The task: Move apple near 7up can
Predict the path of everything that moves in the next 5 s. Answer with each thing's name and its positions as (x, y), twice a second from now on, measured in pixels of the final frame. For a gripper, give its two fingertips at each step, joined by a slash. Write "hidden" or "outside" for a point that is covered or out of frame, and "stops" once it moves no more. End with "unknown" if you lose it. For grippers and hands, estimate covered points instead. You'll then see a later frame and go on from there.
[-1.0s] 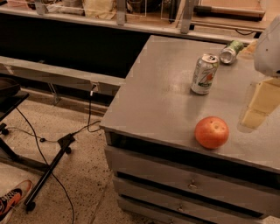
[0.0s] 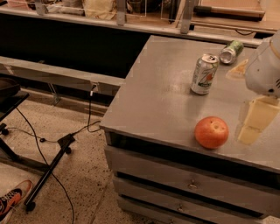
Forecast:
red apple: (212, 133) (212, 133) (212, 133) (210, 139) (209, 145) (224, 146) (239, 148) (247, 120) (233, 84) (229, 81) (226, 79)
robot gripper: (243, 142)/(227, 76) (234, 169)/(219, 99) (227, 179)/(214, 109) (221, 170)/(211, 121) (216, 161)/(207, 132) (233, 165)/(223, 131) (249, 168)/(239, 129) (255, 140)/(247, 102) (239, 99)/(234, 72) (235, 95)/(231, 72) (230, 91)/(227, 71)

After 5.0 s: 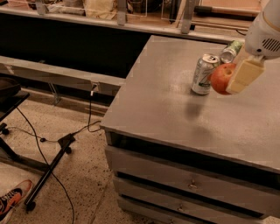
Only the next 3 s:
red apple: (226, 79) (227, 81) (226, 86) (224, 89) (223, 87) (226, 90) (226, 90)
robot gripper: (230, 91)/(227, 71) (229, 91)/(227, 73) (229, 95)/(227, 77) (227, 98)/(225, 80) (224, 96)/(223, 79) (229, 102)/(232, 68) (247, 101)/(247, 55)

